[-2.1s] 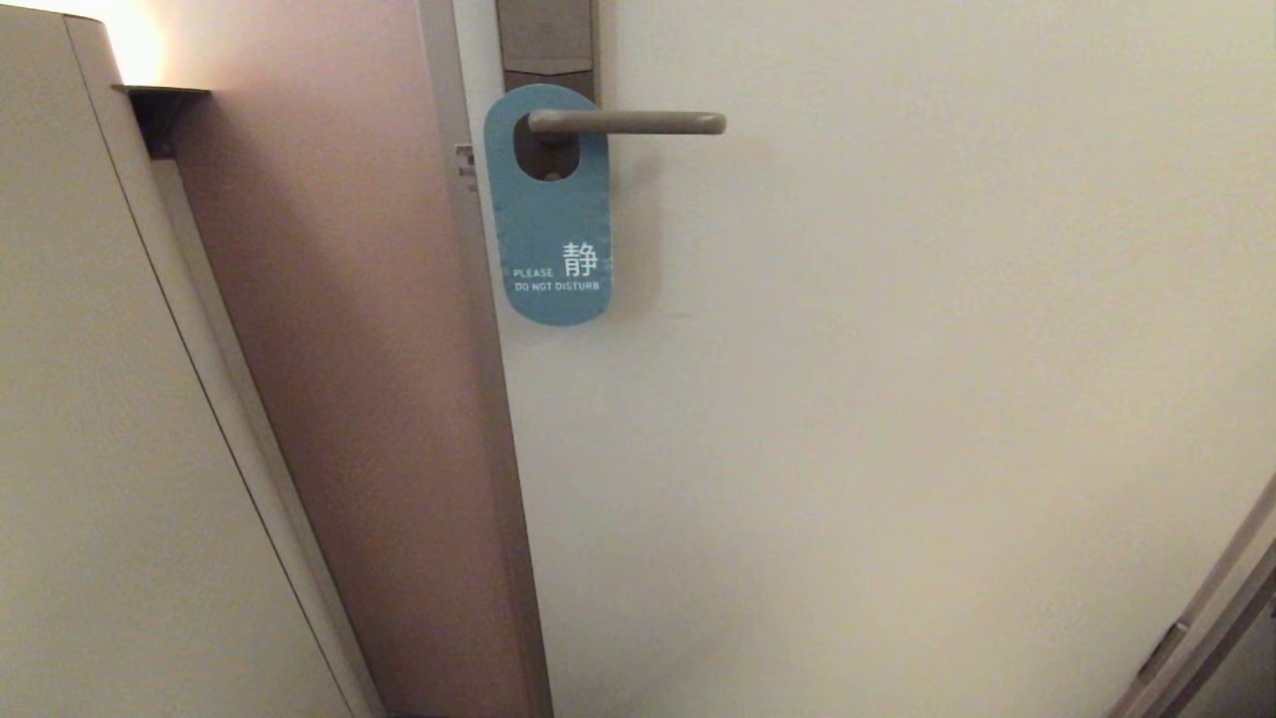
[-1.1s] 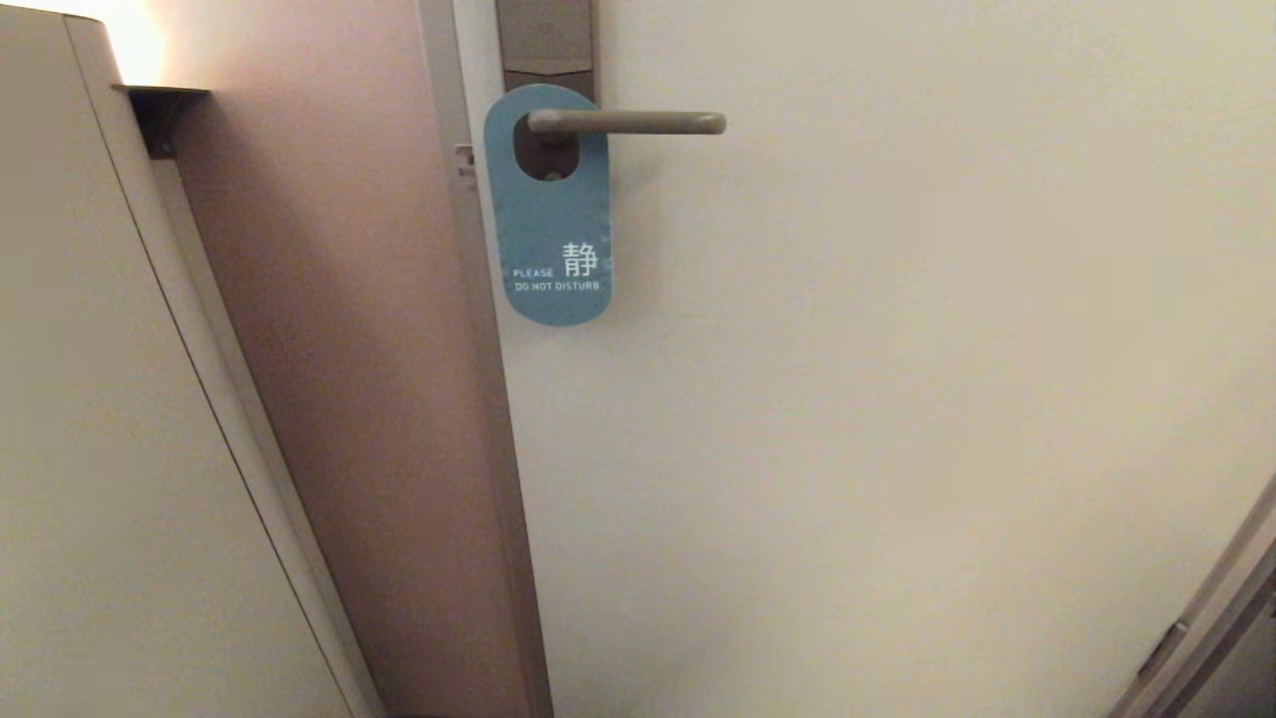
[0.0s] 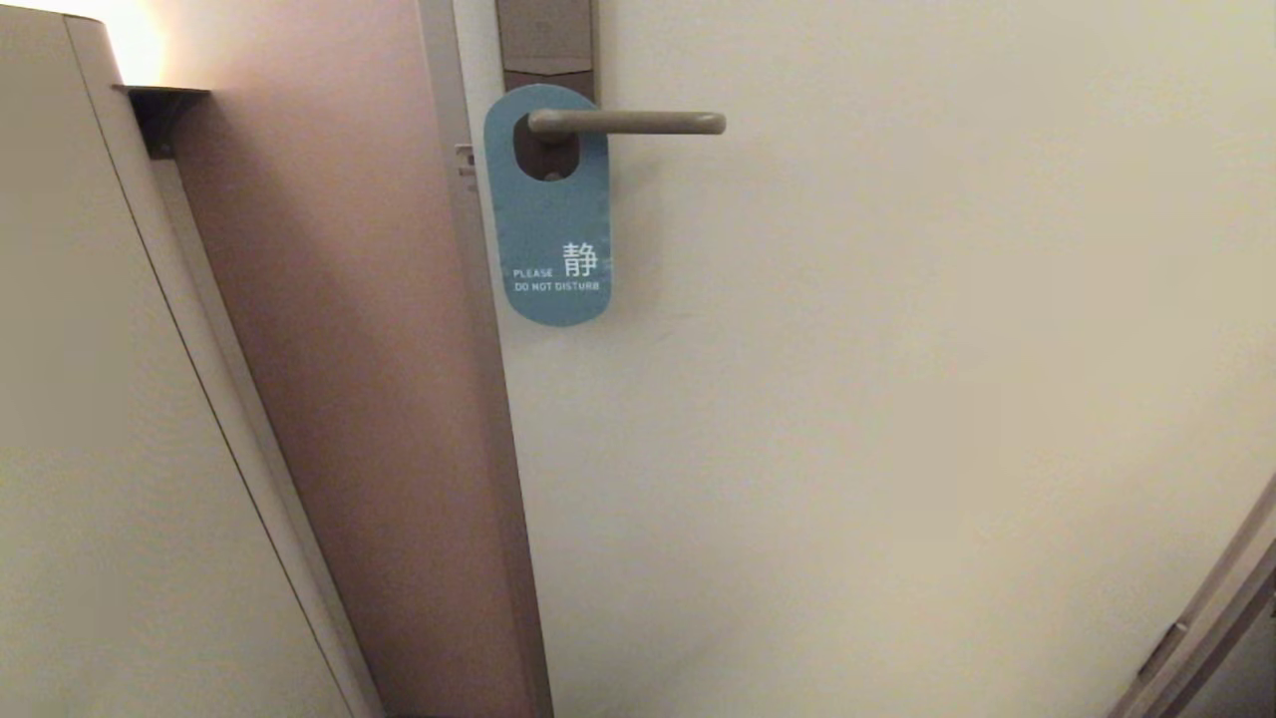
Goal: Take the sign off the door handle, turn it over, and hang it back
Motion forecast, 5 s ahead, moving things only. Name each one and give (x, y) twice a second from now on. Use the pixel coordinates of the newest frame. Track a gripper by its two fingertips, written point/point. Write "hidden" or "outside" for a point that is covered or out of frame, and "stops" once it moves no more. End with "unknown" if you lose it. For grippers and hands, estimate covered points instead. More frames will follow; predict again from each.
robot's left gripper: outside outside outside outside (49, 559)/(52, 560) (156, 483)/(159, 483) (251, 423)/(253, 424) (350, 371)/(352, 371) (417, 349)/(419, 349) (419, 336)/(451, 347) (415, 302)/(474, 324)

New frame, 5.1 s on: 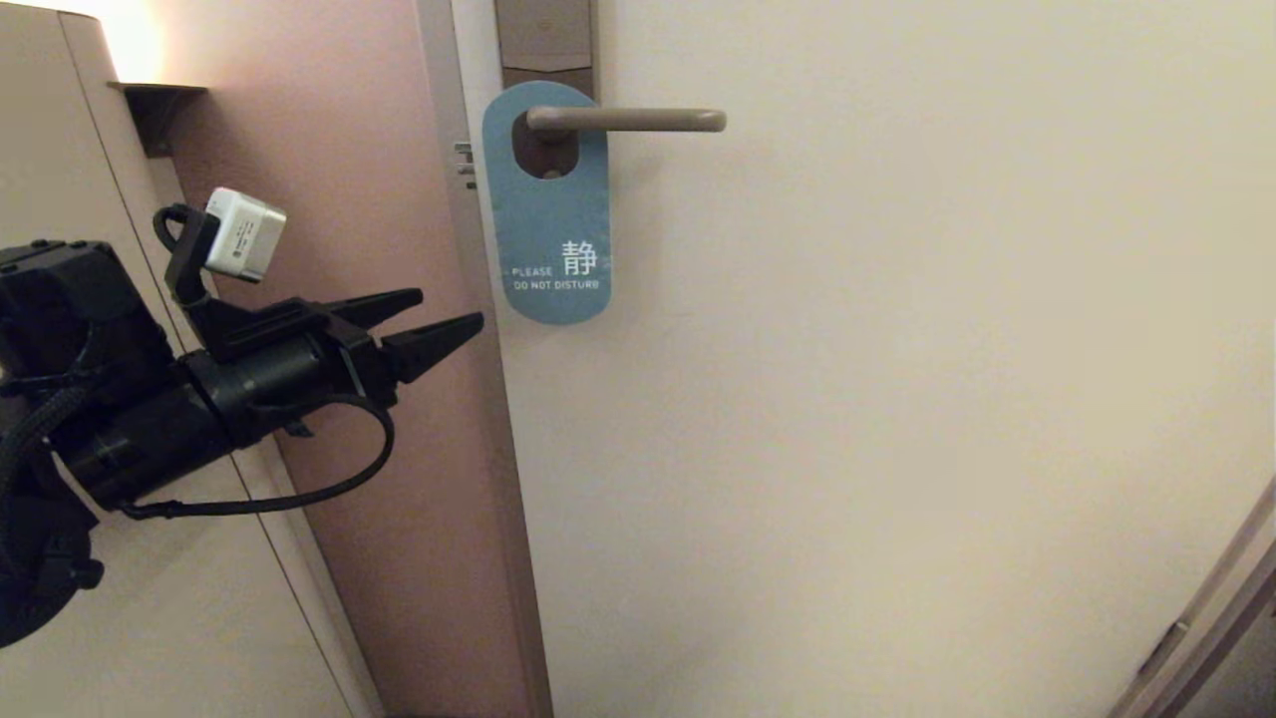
robot's left gripper: (417, 297)/(477, 319) (438, 284)/(488, 302) (432, 255)/(455, 270) (457, 260)/(477, 276) (480, 254)/(501, 269) (500, 258)/(515, 274) (507, 251)/(518, 267) (516, 247)/(527, 263) (528, 245)/(539, 263) (540, 252)/(545, 267) (552, 238)/(553, 251)

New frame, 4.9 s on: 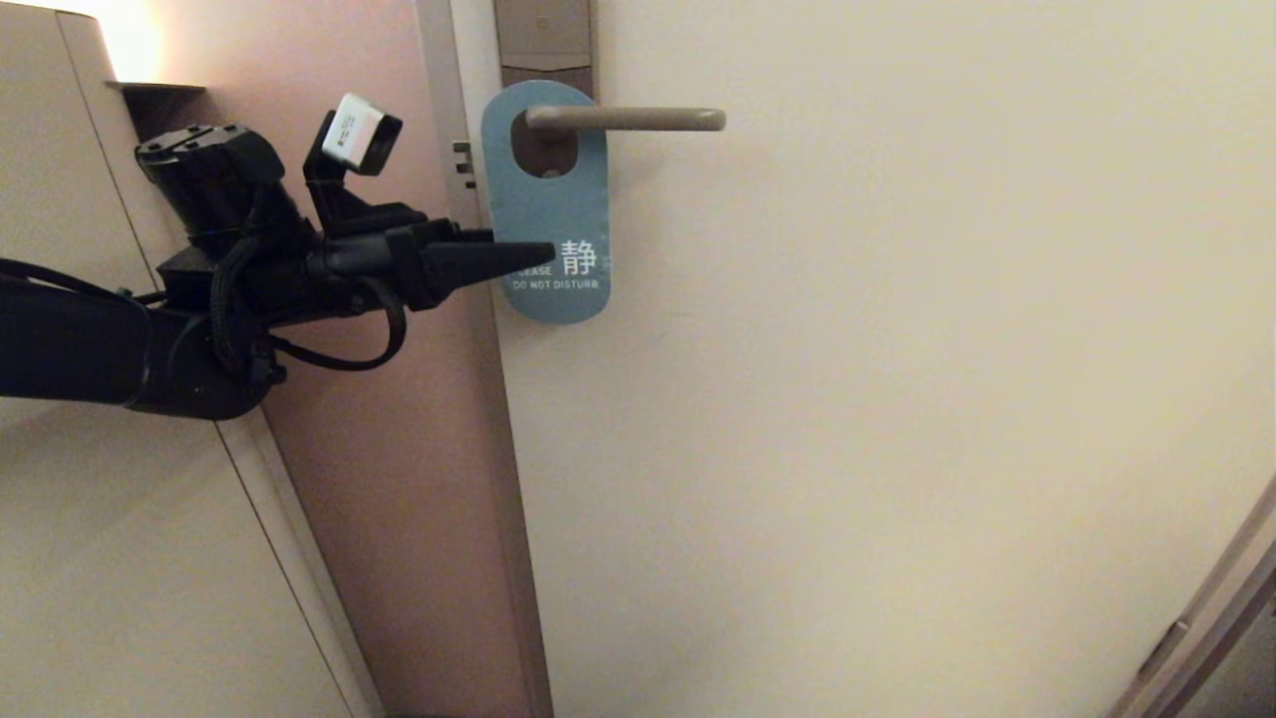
blue do not disturb sign: (550, 203) (550, 203) (550, 203) (550, 203) (550, 203) (546, 207) (544, 203) (531, 190) (523, 188) (531, 171) (547, 184)
robot's left gripper: (547, 237)/(549, 249) (560, 241)/(561, 254) (570, 242)/(571, 256) (570, 246)/(573, 259) (570, 246)/(572, 259) (570, 252)/(570, 253) (569, 249)/(569, 250) (559, 235)/(559, 236) (544, 230)/(544, 230) (547, 201)/(548, 201) (557, 222)/(559, 222)

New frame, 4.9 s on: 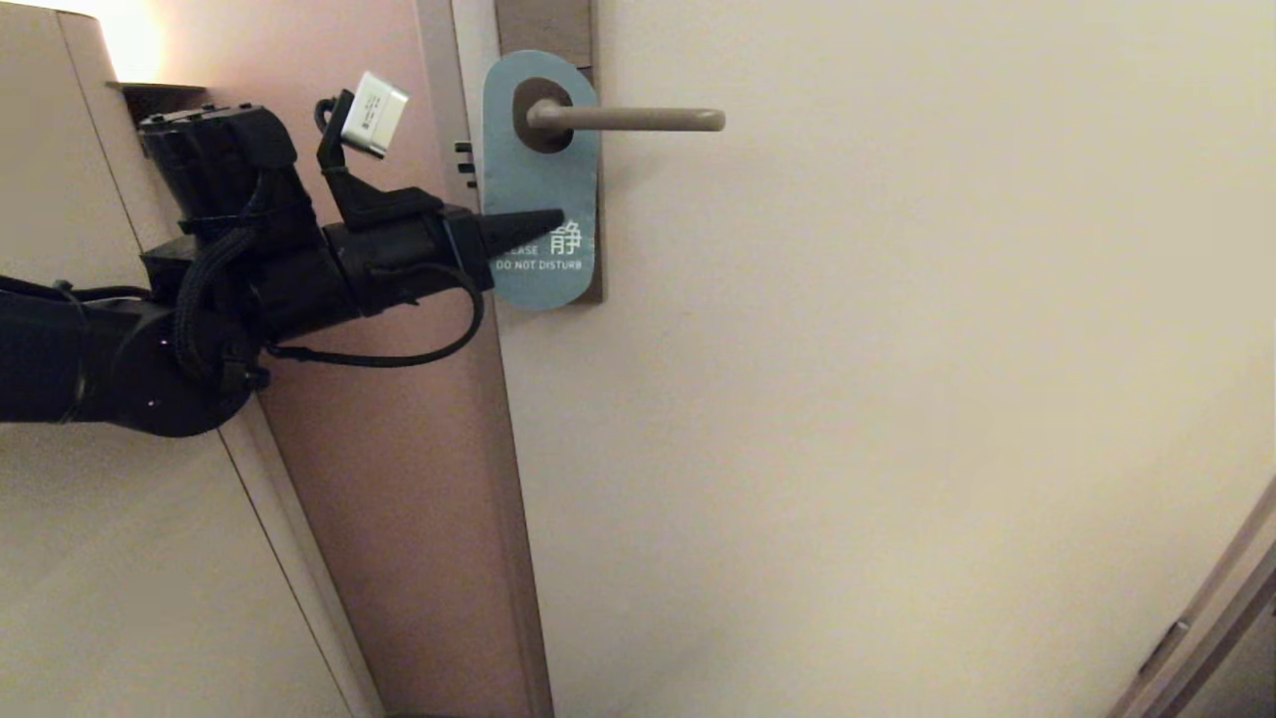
blue do not disturb sign: (540, 184) (565, 185) (584, 185) (603, 184) (625, 183) (664, 182) (695, 186) (714, 194) (741, 202) (787, 224) (823, 256)
robot's left gripper: (555, 217)/(557, 218) (578, 220)/(581, 220) (589, 222)/(592, 222) (601, 216)/(604, 216) (629, 222)/(632, 222) (664, 223)/(667, 223) (700, 223)/(703, 223) (713, 225)/(717, 225) (735, 234)/(739, 234) (787, 255)/(791, 256) (857, 285)/(861, 286)

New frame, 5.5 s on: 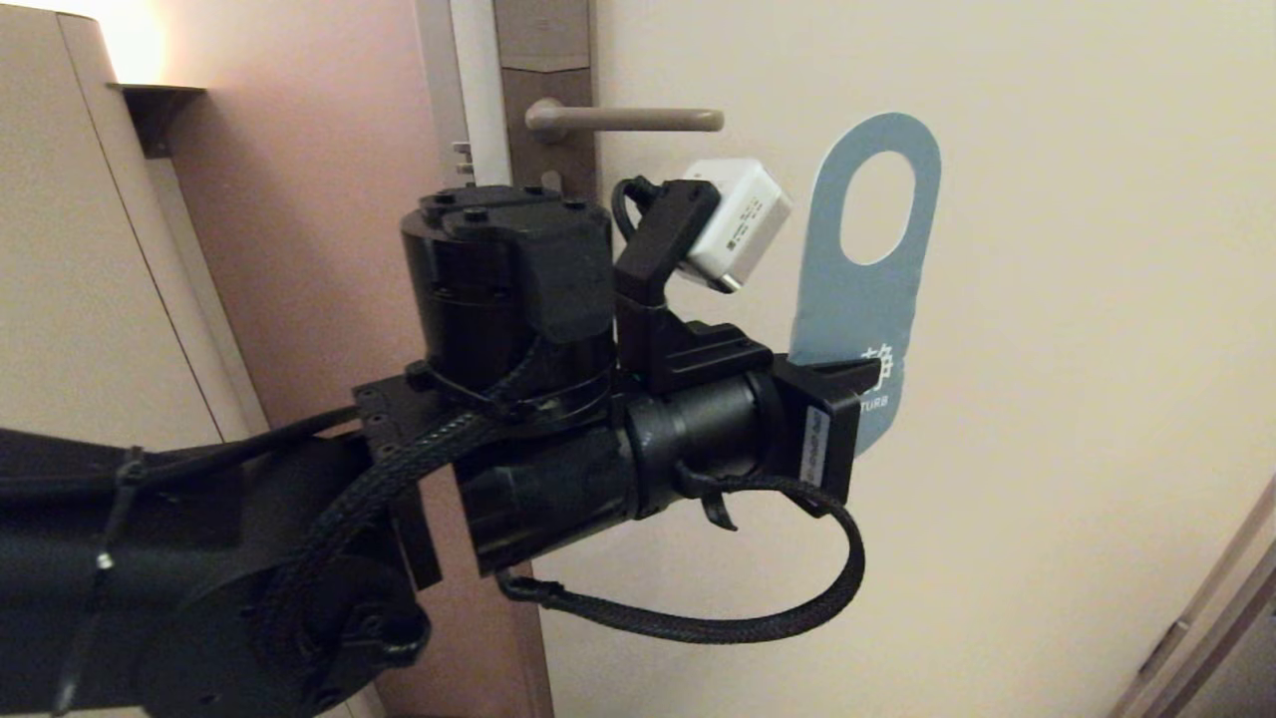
blue do not disturb sign: (861, 291) (812, 315) (792, 375) (763, 384) (738, 399) (725, 422) (725, 434) (735, 450) (747, 467) (755, 473) (758, 470)
robot's left gripper: (859, 358)/(864, 360) (821, 382)/(826, 384) (802, 435)/(806, 437) (761, 412)/(763, 413) (744, 434)/(747, 435) (733, 460)/(735, 462) (733, 474)/(735, 475) (740, 486)/(742, 488) (749, 502)/(751, 504) (762, 515)/(765, 517) (763, 511)/(765, 513)

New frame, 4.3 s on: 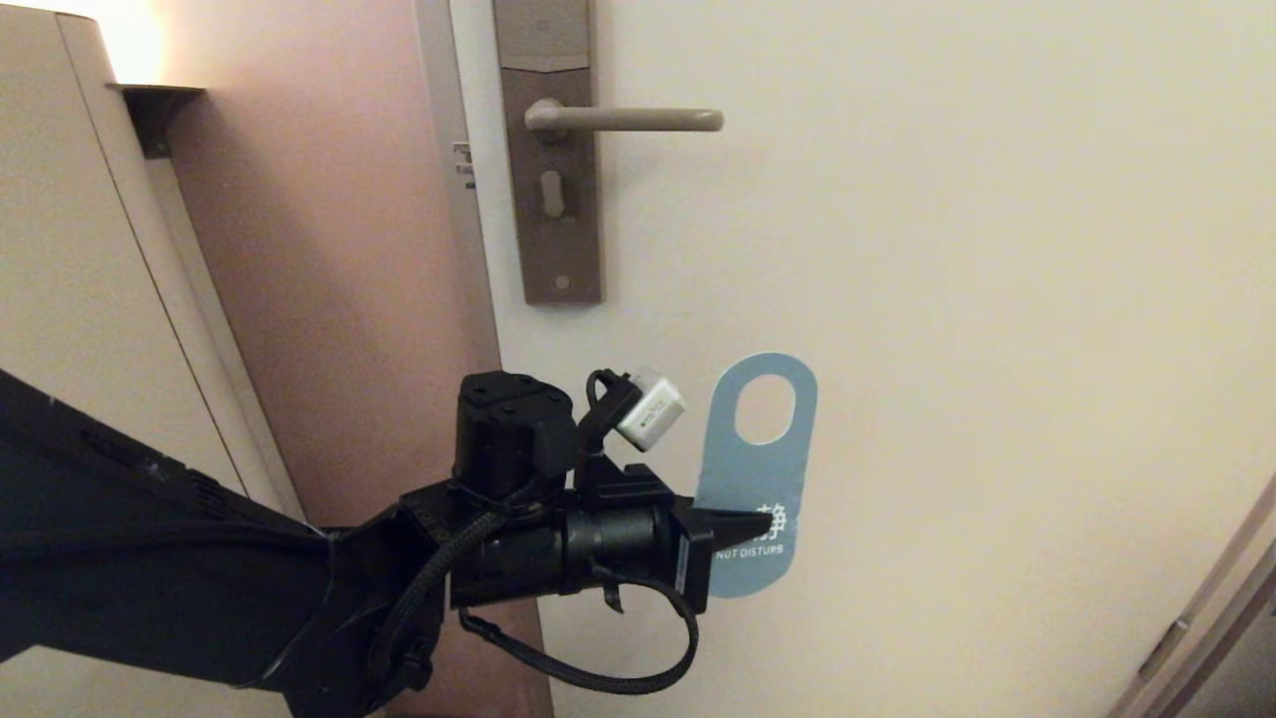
blue do not disturb sign: (754, 475) (757, 471) (761, 465) (773, 436) (785, 406) (793, 389) (803, 390) (826, 389) (845, 389) (858, 400) (863, 412)
robot's left gripper: (758, 511)/(761, 513) (763, 513)/(765, 515) (764, 503)/(767, 505) (781, 485)/(784, 487) (799, 451)/(802, 454) (805, 441)/(807, 444) (813, 442)/(816, 445) (844, 446)/(847, 449) (863, 452)/(866, 454) (872, 463)/(875, 466) (884, 481)/(887, 485)
robot's right gripper: outside outside (1248, 647)/(1250, 645) (1174, 645)/(1175, 642) (1079, 596)/(1080, 580) (986, 590)/(995, 507) (930, 629)/(935, 508) (859, 633)/(868, 505) (828, 606)/(841, 483) (816, 590)/(831, 470) (818, 601)/(828, 476)

